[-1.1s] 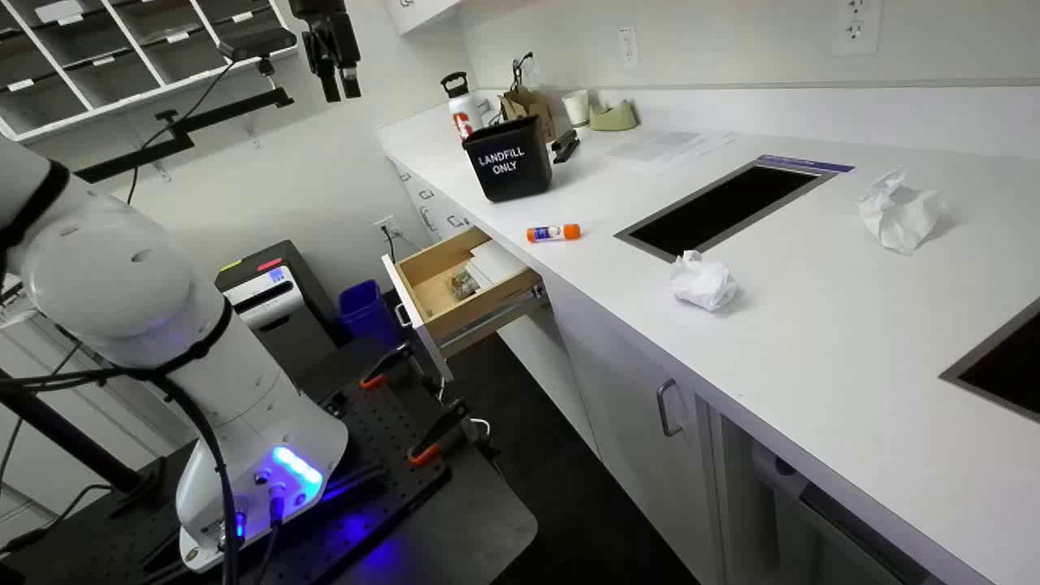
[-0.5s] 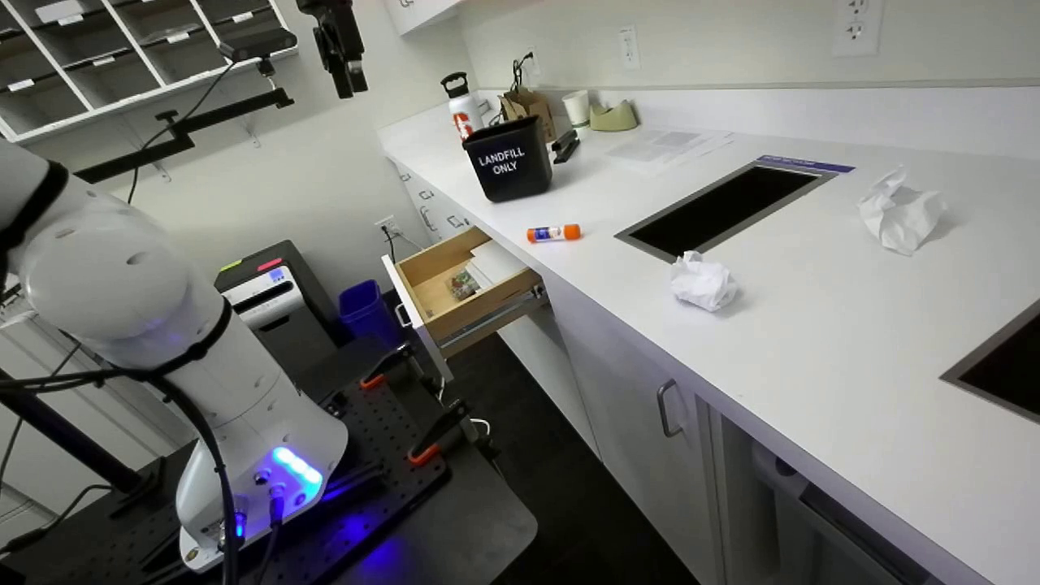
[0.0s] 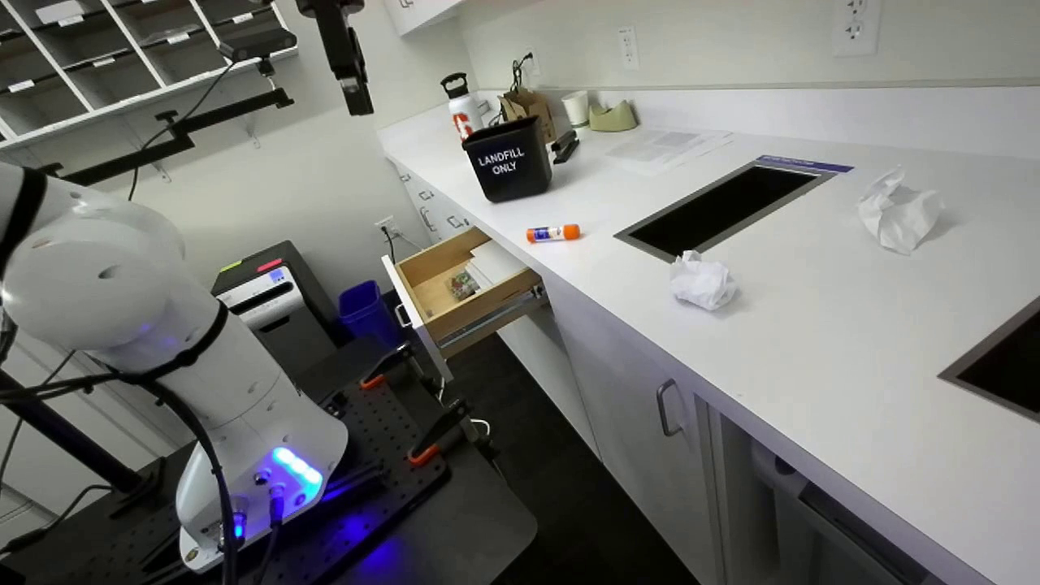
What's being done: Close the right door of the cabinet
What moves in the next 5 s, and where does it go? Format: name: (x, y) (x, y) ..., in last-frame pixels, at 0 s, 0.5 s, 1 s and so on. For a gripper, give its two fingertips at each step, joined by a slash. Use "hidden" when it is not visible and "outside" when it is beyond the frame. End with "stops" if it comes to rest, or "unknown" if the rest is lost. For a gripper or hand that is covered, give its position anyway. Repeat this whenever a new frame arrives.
gripper: (362, 113)/(367, 112) (331, 176)/(360, 163) (344, 169)/(385, 150) (359, 270)/(439, 210) (361, 406)/(460, 326) (364, 401)/(463, 322) (341, 532)/(471, 461) outside outside outside outside

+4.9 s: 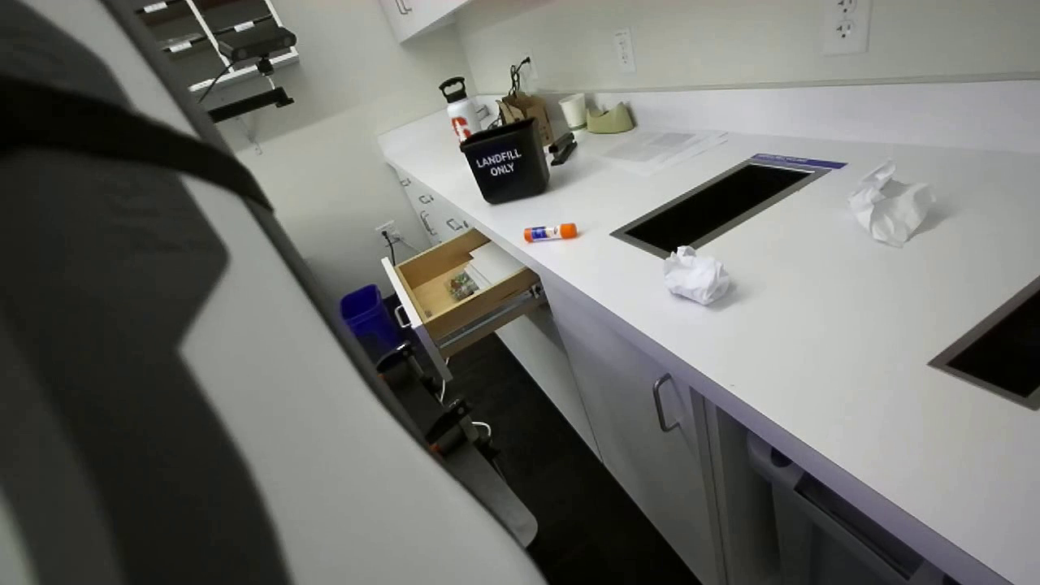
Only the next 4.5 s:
white cabinet door with metal handle: hidden hidden hidden (720, 582) (769, 576) (799, 571) (807, 565) (809, 559) stops
gripper: outside outside outside outside (659, 495)/(660, 495) (681, 444)/(682, 444) (700, 413)/(700, 413) (642, 433)/(643, 433) (550, 457)/(551, 456) (552, 400)/(552, 400)

